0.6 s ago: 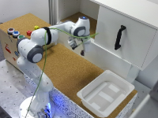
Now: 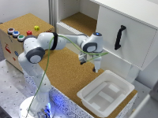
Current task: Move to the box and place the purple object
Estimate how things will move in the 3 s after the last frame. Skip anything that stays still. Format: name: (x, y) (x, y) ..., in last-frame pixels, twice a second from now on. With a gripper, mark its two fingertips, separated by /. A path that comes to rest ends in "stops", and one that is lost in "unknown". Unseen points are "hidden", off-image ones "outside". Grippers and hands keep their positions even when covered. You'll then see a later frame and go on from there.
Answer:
small dark purple block: (95, 70) (100, 79) (104, 88) (108, 96) (108, 99) stops
gripper: (97, 68)/(97, 66) (103, 80)/(104, 78) (109, 88)/(110, 85) (111, 90)/(113, 88) (111, 88)/(115, 83) (107, 73)/(110, 66) (104, 63)/(103, 55)

